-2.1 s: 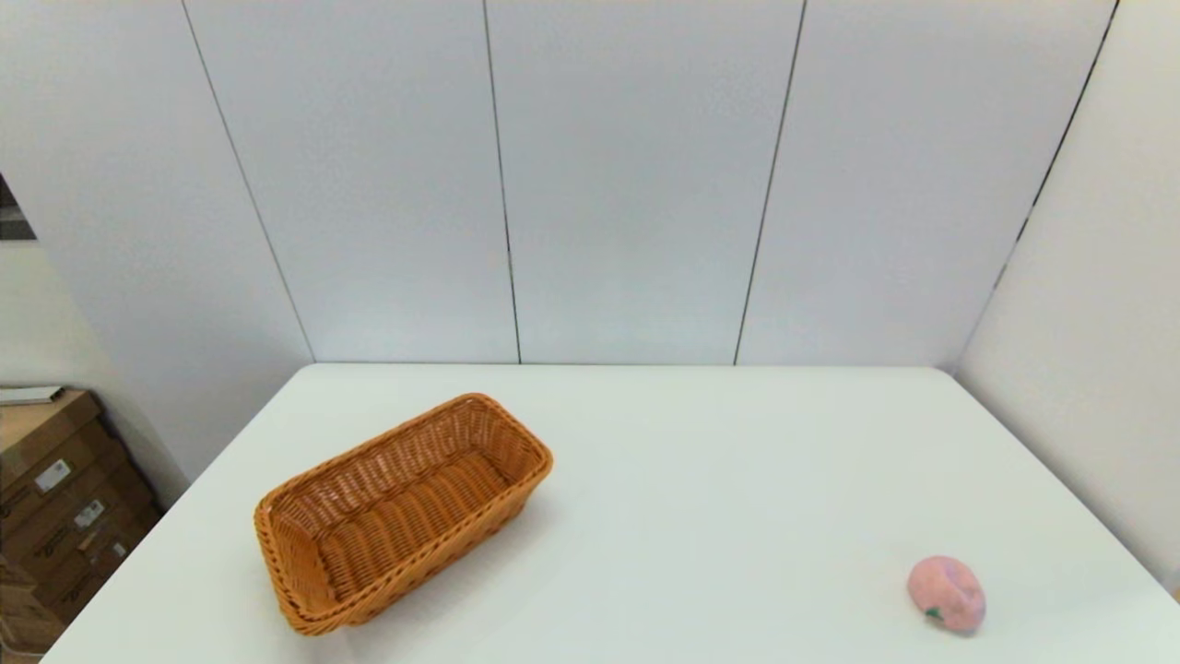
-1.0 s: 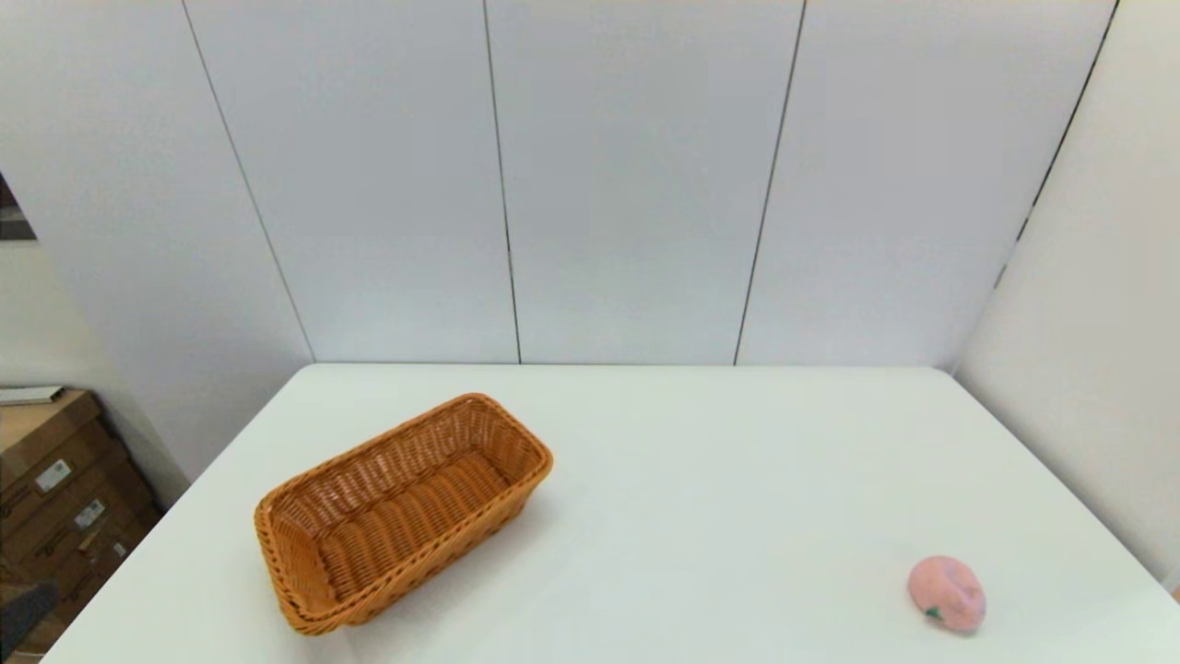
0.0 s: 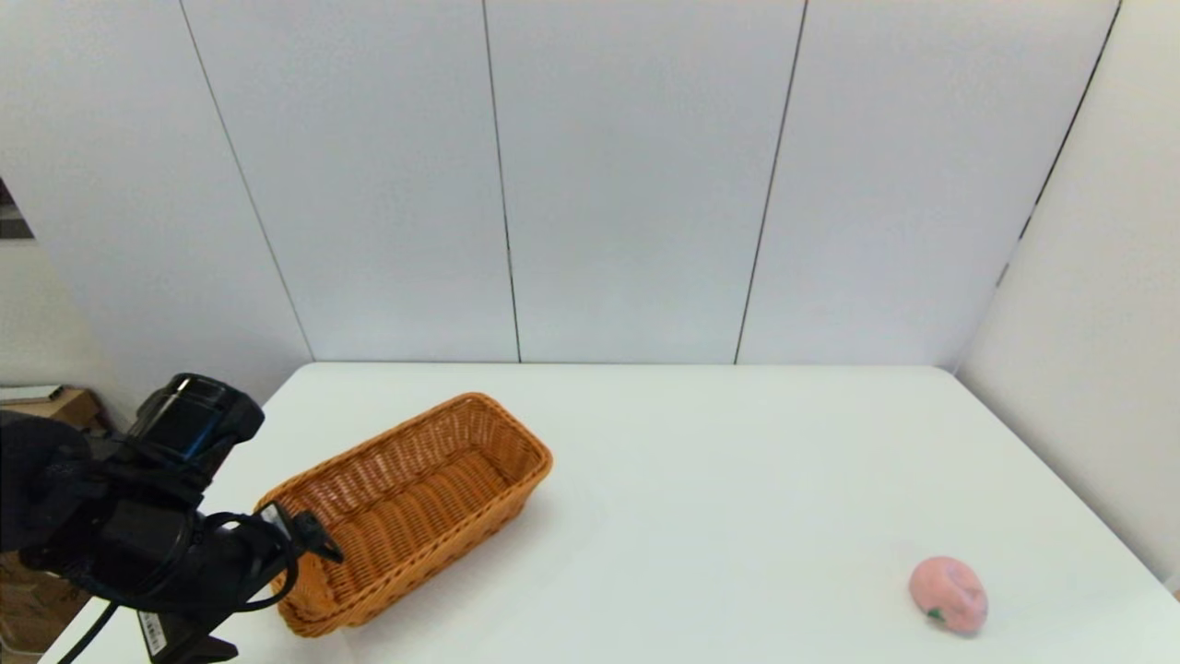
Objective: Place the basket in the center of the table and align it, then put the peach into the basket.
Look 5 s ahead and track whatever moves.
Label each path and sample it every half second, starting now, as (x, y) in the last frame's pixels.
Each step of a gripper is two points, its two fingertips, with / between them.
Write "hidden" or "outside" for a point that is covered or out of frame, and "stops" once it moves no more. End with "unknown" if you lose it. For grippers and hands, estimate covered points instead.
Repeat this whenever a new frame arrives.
brown wicker basket: (402, 513) (402, 513) (402, 513) (402, 513) (402, 513) (444, 507) (492, 500) (540, 496) (596, 520) (626, 539) (628, 551)
left gripper: (343, 559)/(238, 651) (369, 543)/(279, 633) (347, 548)/(256, 636) (349, 545)/(263, 628) (334, 559)/(285, 611) (363, 550)/(327, 587) (398, 539)/(372, 562) (435, 528)/(418, 539) (484, 539)/(468, 547) (512, 548)/(495, 555) (513, 558)/(497, 564)

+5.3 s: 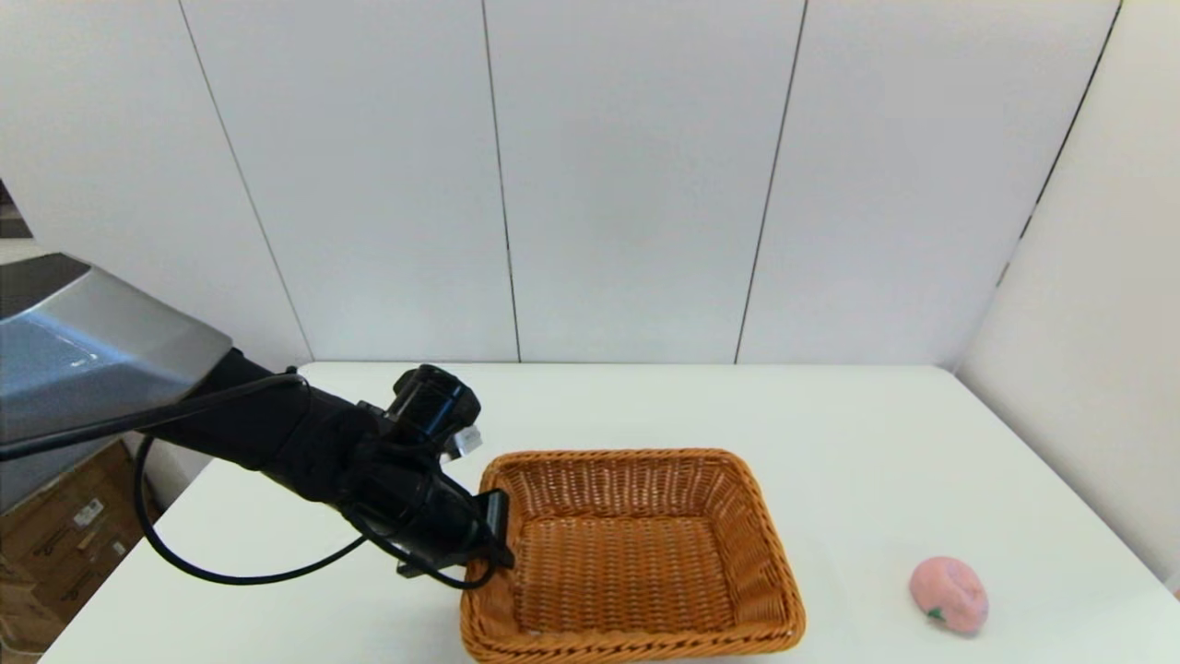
left gripper: (514, 563)/(498, 568) (522, 563)/(493, 573) (530, 564)/(487, 578) (541, 552)/(481, 578) (547, 543)/(478, 573) (533, 482)/(461, 510) (465, 356)/(391, 363) (279, 370)/(205, 356) (90, 469)/(65, 463) outside outside

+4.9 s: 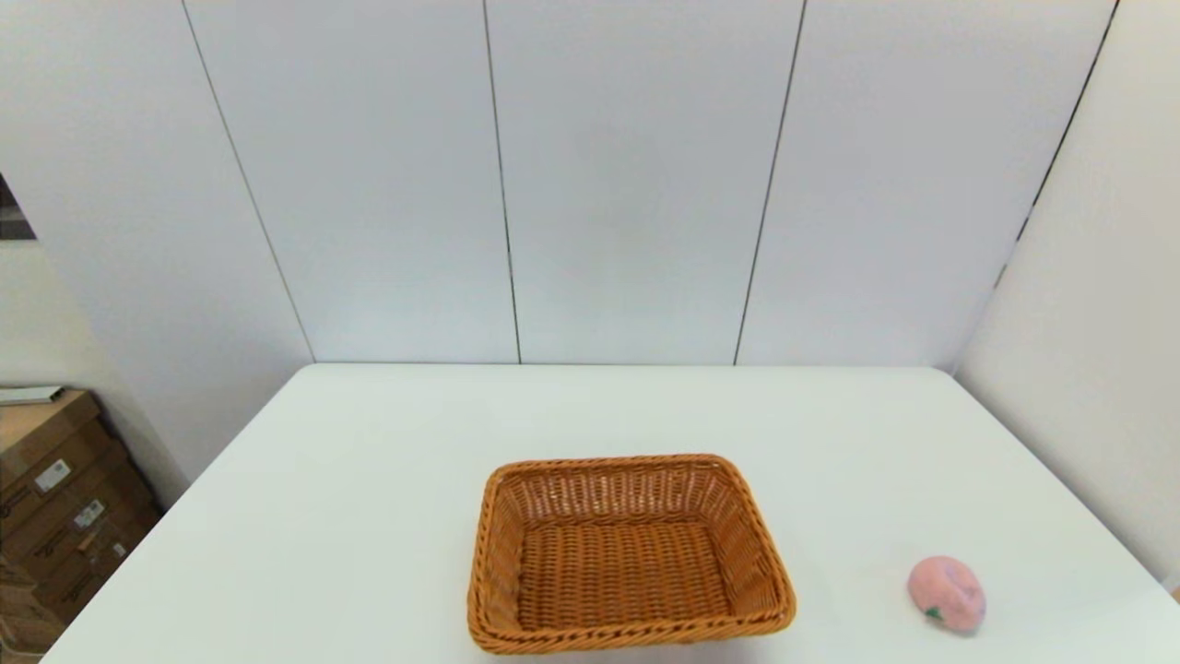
pink peach: (948, 594) (948, 594) (948, 594) (948, 594) (948, 594) (946, 593) (944, 589) (944, 567) (899, 507) (774, 488) (689, 513)
right gripper: outside outside (1079, 662)/(1106, 646) (1021, 654)/(1061, 623) (924, 638)/(986, 587) (918, 619)/(971, 578) (914, 601)/(957, 568) (928, 581)/(960, 550) (895, 517)/(922, 494) (772, 505)/(801, 483) (687, 529)/(716, 500)

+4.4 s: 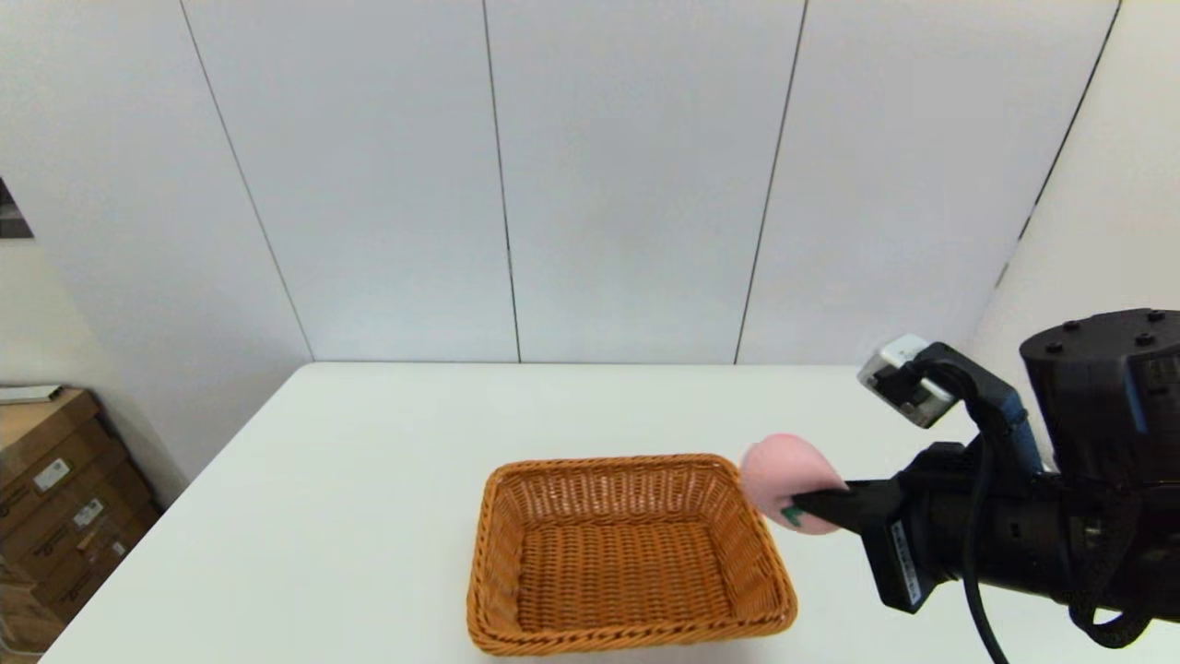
pink peach: (793, 483) (698, 507) (677, 537) (677, 569) stops
right gripper: (791, 500)/(820, 480) (696, 526)/(724, 497) (669, 539)/(709, 510) (664, 518)/(724, 480) (768, 411)/(853, 378) (976, 441)/(1093, 390) outside outside outside outside outside

